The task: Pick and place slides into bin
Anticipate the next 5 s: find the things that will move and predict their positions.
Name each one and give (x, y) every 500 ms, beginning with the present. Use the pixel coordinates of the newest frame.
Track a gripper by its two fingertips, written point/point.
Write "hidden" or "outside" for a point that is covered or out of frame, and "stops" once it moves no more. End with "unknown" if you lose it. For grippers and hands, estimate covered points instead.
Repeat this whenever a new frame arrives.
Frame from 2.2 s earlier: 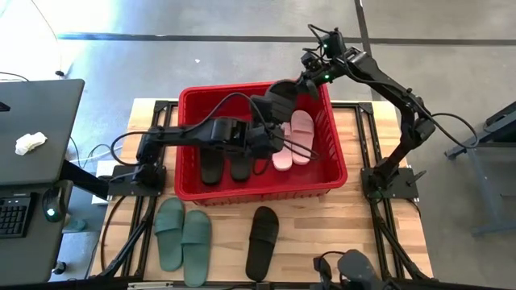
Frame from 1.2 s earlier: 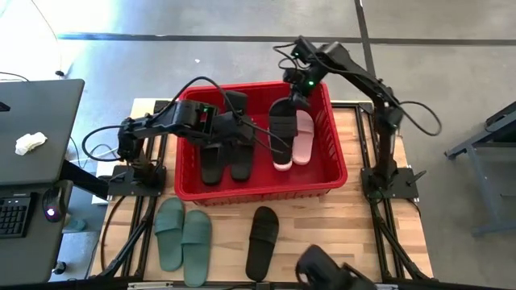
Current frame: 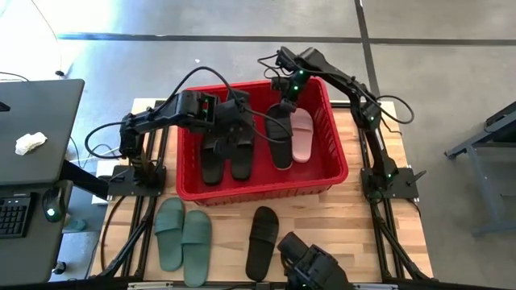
left gripper: (219, 148)/(234, 150) (219, 148)/(234, 150) (219, 148)/(234, 150) (219, 148)/(234, 150) (219, 149)/(233, 150) (216, 153)/(230, 156) (213, 175)/(227, 180) (218, 205)/(232, 212) (234, 233)/(249, 240) (250, 262)/(267, 267) (252, 258)/(271, 265)
right gripper: (282, 110)/(287, 112) (279, 110)/(284, 112) (277, 109)/(285, 112) (276, 107)/(286, 111) (279, 102)/(290, 106) (287, 102)/(300, 106) (300, 122)/(314, 131) (312, 151)/(326, 165) (322, 178)/(331, 193) (331, 206)/(336, 221) (329, 204)/(333, 219)

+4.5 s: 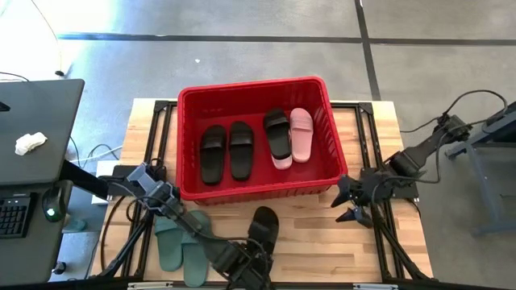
black slide sandal: (262, 243) (262, 243) (262, 243) (265, 244) (269, 249) (276, 254) (284, 223) (289, 197) (289, 189) (287, 176) (288, 170)
left gripper: (250, 262)/(267, 267) (252, 258)/(271, 265) (255, 259)/(269, 265) (259, 261)/(266, 264) (262, 262)/(268, 265) (268, 260)/(273, 263) (273, 234)/(278, 238) (276, 213)/(280, 216) (277, 204)/(282, 207) (279, 192)/(284, 194) (281, 187)/(286, 189)
right gripper: (331, 206)/(336, 221) (329, 204)/(333, 219) (329, 203)/(332, 218) (330, 206)/(333, 220) (328, 209)/(331, 223) (322, 203)/(327, 215) (318, 186)/(323, 194) (311, 172)/(316, 178) (307, 162)/(312, 169) (303, 152)/(307, 158) (303, 148)/(306, 153)

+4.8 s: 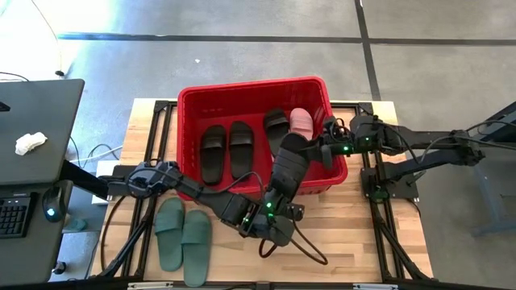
black slide sandal: (287, 171) (289, 169) (288, 169) (291, 165) (306, 145) (314, 123) (307, 121) (306, 124) stops
left gripper: (280, 188)/(285, 190) (282, 186)/(287, 188) (278, 184)/(288, 186) (271, 187)/(288, 185) (253, 186)/(281, 178) (233, 162)/(266, 161) (230, 145)/(254, 148) (231, 144)/(249, 147) (232, 145)/(245, 147) (233, 149)/(245, 150) (233, 150)/(245, 151)
right gripper: (302, 148)/(306, 154) (304, 148)/(306, 152) (304, 148)/(306, 152) (309, 144)/(312, 147) (324, 124)/(326, 129) (326, 102)/(329, 106) (310, 96)/(315, 99) (304, 97)/(308, 100) (298, 98)/(303, 101) stops

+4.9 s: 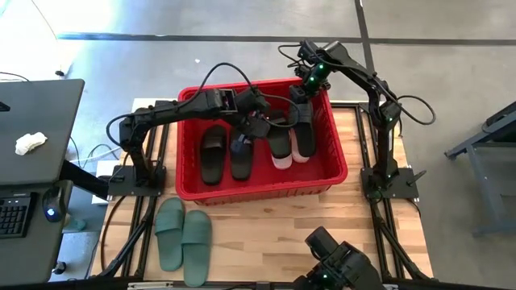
left gripper: (233, 150)/(245, 151) (233, 150)/(245, 151) (233, 150)/(245, 151) (234, 152)/(246, 153) (235, 153)/(247, 155) (235, 153)/(246, 155) (225, 143)/(237, 145) (221, 138)/(233, 140) stops
right gripper: (297, 100)/(302, 102) (294, 100)/(304, 103) (293, 100)/(306, 104) (293, 97)/(306, 101) (295, 85)/(308, 91) (293, 115)/(306, 118) (298, 124)/(313, 123) (301, 129)/(317, 127) (303, 131)/(317, 129) stops

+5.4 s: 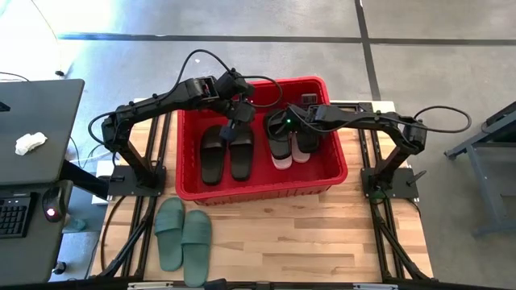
left gripper: (222, 137)/(234, 139) (222, 137)/(234, 139) (222, 137)/(234, 139) (222, 137)/(234, 139) (222, 137)/(234, 139) (222, 137)/(234, 139) (222, 137)/(234, 139) (222, 137)/(234, 139) (222, 138)/(234, 140) (226, 150)/(240, 152) (231, 165)/(249, 167)

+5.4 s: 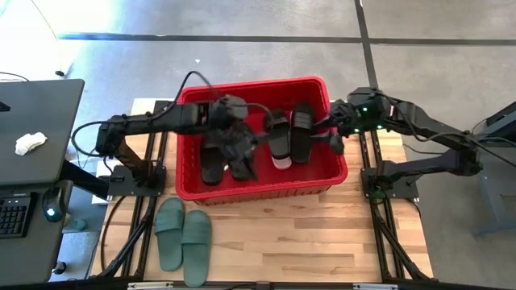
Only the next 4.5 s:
green slide sandal: (196, 247) (196, 247) (196, 247) (196, 247) (196, 248) (197, 248) (197, 249) (213, 256) (232, 265) (253, 230)
left gripper: (235, 176)/(256, 179) (198, 243)/(239, 233) (164, 256)/(190, 253) (174, 263)/(197, 262) (180, 263)/(198, 264) (185, 262)/(198, 263) (190, 261)/(198, 263) (205, 264)/(210, 267) (221, 268)/(225, 273) (239, 235)/(244, 240)
right gripper: (313, 126)/(311, 138) (322, 143)/(325, 156) (322, 145)/(324, 159) (320, 144)/(321, 157) (318, 143)/(320, 157) (317, 143)/(318, 157) (315, 143)/(316, 156) (315, 145)/(317, 158) stops

